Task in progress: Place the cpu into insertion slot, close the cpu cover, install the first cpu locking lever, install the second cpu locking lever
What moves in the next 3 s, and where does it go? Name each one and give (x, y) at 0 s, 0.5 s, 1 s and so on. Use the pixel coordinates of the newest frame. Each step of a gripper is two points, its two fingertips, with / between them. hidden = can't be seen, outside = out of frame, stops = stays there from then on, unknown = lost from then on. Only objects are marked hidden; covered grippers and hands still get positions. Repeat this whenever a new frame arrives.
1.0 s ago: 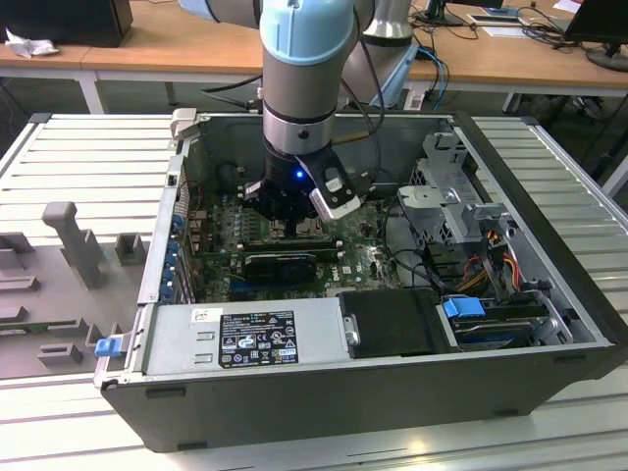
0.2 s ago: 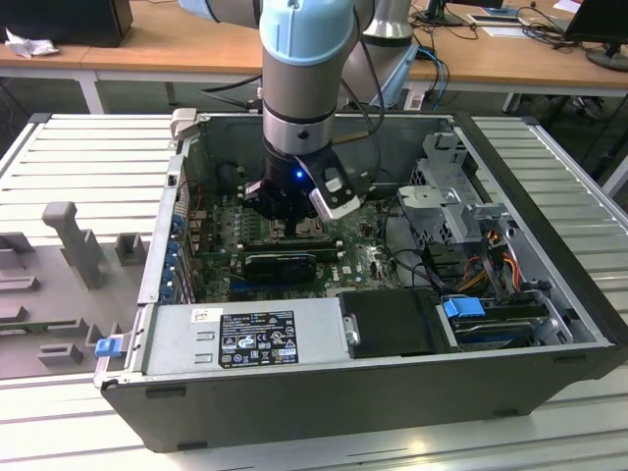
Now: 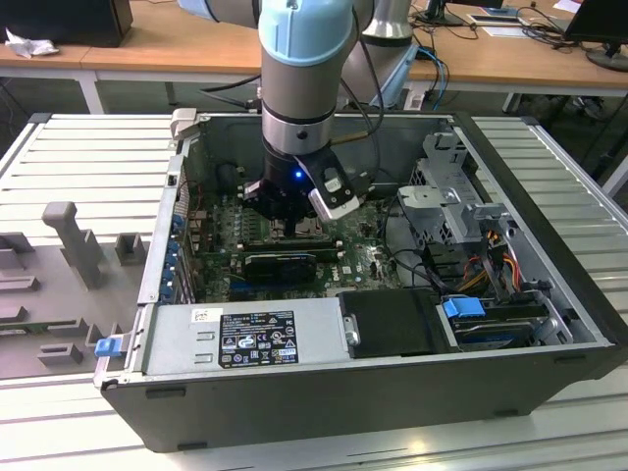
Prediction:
gripper: (290, 233)/(290, 233) (286, 232)/(286, 232) (282, 234)/(282, 234) (278, 236)/(277, 236) (275, 240)/(275, 240) (272, 241)/(272, 241) (271, 242)/(270, 242)

